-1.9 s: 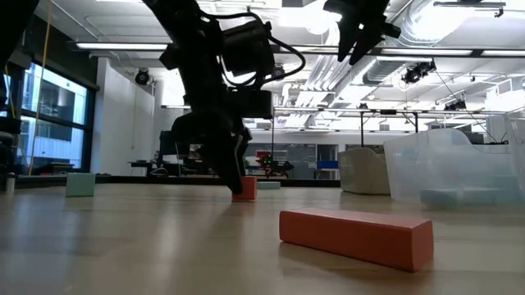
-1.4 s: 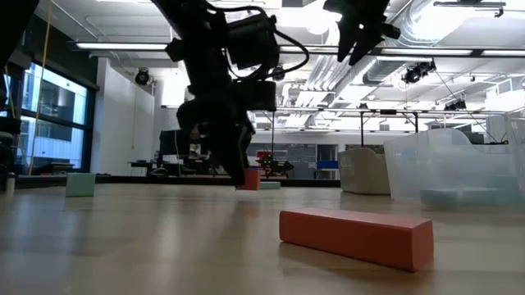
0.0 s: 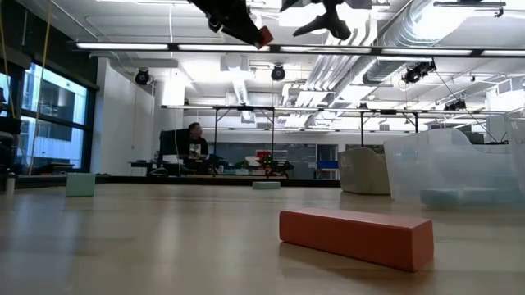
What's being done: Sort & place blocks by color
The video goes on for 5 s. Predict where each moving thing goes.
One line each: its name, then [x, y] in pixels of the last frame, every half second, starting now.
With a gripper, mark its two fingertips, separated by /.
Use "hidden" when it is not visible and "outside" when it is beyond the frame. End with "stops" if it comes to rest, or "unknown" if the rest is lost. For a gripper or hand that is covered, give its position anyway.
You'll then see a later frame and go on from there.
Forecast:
red block: [262, 38] [259, 45] [267, 48] [267, 48] [276, 56] [293, 66] [357, 60] [446, 27] hidden hidden hidden
robot's left gripper: [261, 42]/[262, 42] [259, 50]/[259, 50] [264, 53]/[264, 53] [264, 53]/[264, 53] [264, 53]/[264, 53] [259, 56]/[260, 58] [253, 60]/[255, 63] [256, 62]/[261, 58] [246, 61]/[252, 50] [231, 43]/[236, 27] [179, 54]/[185, 37]
robot's right gripper: [282, 13]/[294, 34] [266, 21]/[279, 43] [259, 38]/[274, 59] [260, 45]/[268, 57] [260, 45]/[267, 56] [288, 66]/[297, 74] [344, 61]/[351, 70] [433, 28]/[432, 40] outside outside outside

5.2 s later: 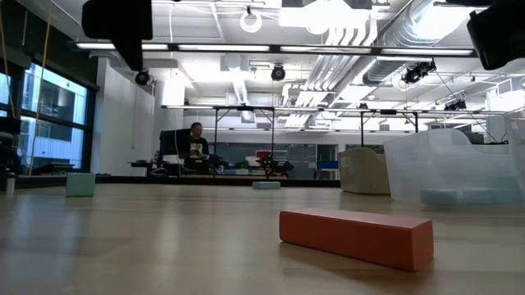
clear plastic bin: [519, 162] [519, 162] [519, 162] [519, 162] [519, 162] [519, 162] [510, 162] [504, 162] stops
robot's left gripper: [145, 62]/[150, 47] [142, 61]/[147, 46] [130, 67]/[135, 53] [61, 74]/[68, 61] outside outside outside outside stops
robot's right gripper: outside outside outside outside outside [520, 101]/outside [482, 109]/[504, 128] [487, 105]/[507, 127] outside outside outside

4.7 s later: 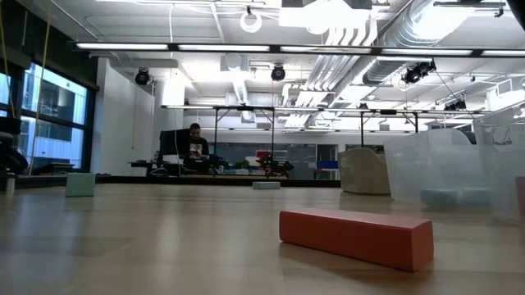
robot's left gripper: outside outside outside outside outside outside outside outside outside outside [133, 71]/[133, 63]
robot's right gripper: outside outside outside outside outside outside outside outside outside outside outside/[485, 18]

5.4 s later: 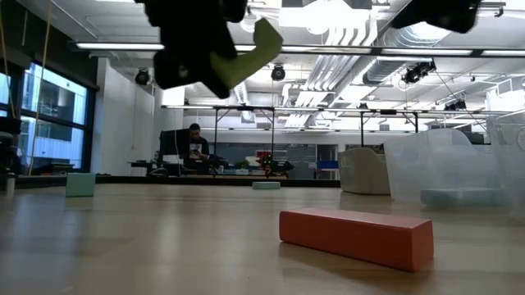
yellow-green arch block: [247, 57] [270, 59] [295, 35] [299, 32] [301, 31] [300, 36] [311, 57] [348, 97] [386, 125] [399, 134] hidden
robot's left gripper: [227, 74]/[229, 67] [254, 77]/[255, 71] [287, 50]/[288, 45] [292, 47]/[293, 42] [295, 44]/[296, 39] [294, 50]/[296, 44] [290, 67]/[294, 52] [282, 79]/[287, 66] stops
robot's right gripper: outside/[394, 27] outside/[326, 27] [313, 4]/[311, 30] [305, 11]/[305, 36] [304, 19]/[304, 33] [303, 24]/[305, 35] [302, 38]/[305, 48] [342, 97]/[348, 100] [383, 122]/[390, 122] [398, 140]/[405, 138] [410, 159]/[416, 156]

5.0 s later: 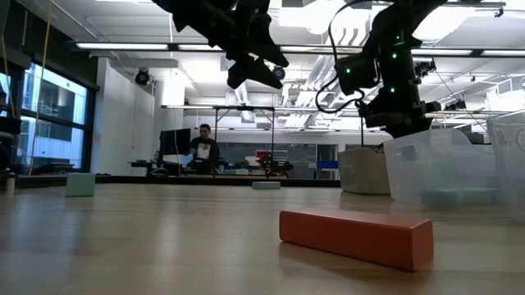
robot's left gripper: [281, 80]/[286, 68] [281, 80]/[286, 69] [264, 98]/[272, 87] [249, 110]/[259, 99] [248, 129]/[258, 124] [240, 127]/[250, 121] [170, 116]/[179, 110] [111, 151]/[114, 149] [75, 163]/[72, 164] [65, 183]/[63, 184] [75, 190]/[75, 191]
robot's right gripper: [410, 159]/[416, 156] [412, 166]/[418, 163] [416, 166]/[426, 160] [398, 153]/[409, 149] [352, 111]/[365, 109] [312, 73]/[323, 76] [307, 70]/[318, 74] stops

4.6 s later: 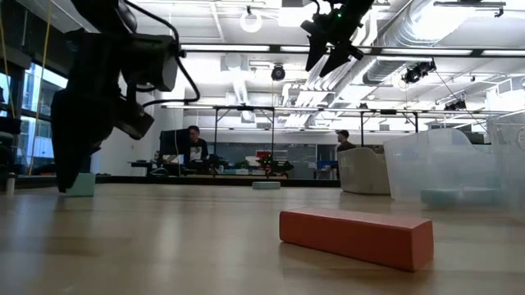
teal cube: [80, 184] [80, 184] [80, 184] [80, 184] [101, 164] [144, 125] [210, 61] [235, 8] hidden hidden hidden
robot's left gripper: [65, 188]/[64, 189] [75, 190]/[75, 191] [75, 190]/[74, 191] [76, 189]/[76, 189] [96, 168]/[96, 168] [141, 128]/[141, 128] [210, 65]/[210, 65] [238, 12]/[238, 12] outside outside outside
robot's right gripper: [308, 71]/[321, 76] [308, 71]/[321, 77] [308, 71]/[321, 77] [308, 71]/[321, 77] [299, 64]/[311, 74] [286, 49]/[298, 63] [268, 16]/[277, 37] outside outside outside outside

